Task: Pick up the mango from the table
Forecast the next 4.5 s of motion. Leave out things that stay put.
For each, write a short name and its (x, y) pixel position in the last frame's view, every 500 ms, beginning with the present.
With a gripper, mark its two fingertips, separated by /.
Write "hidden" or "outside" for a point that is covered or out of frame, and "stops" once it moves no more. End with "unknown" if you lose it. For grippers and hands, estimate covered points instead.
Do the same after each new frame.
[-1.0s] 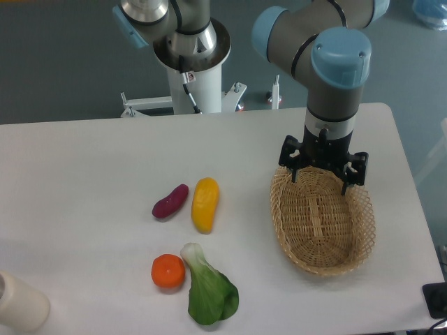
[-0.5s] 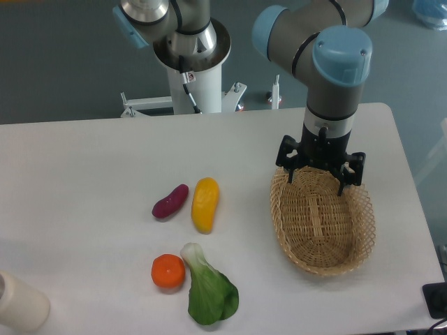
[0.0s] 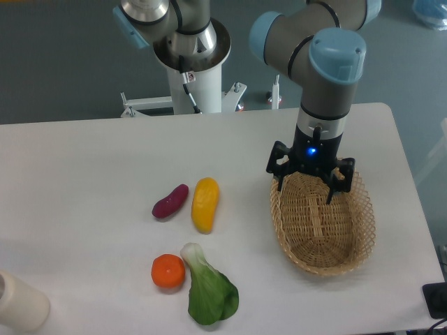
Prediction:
yellow mango: (205, 204) (205, 204) (205, 204) (205, 204) (205, 204) (205, 204) (206, 208) (217, 215) (255, 210) (289, 194)
gripper: (330, 199)/(285, 188) (284, 202)/(243, 192) (239, 202)/(205, 190) (224, 196)/(191, 184) (223, 199)/(191, 187) (226, 200)/(193, 188) (219, 200)/(199, 193) (227, 209)/(209, 203) (270, 202)/(249, 196) (314, 181)/(292, 173)

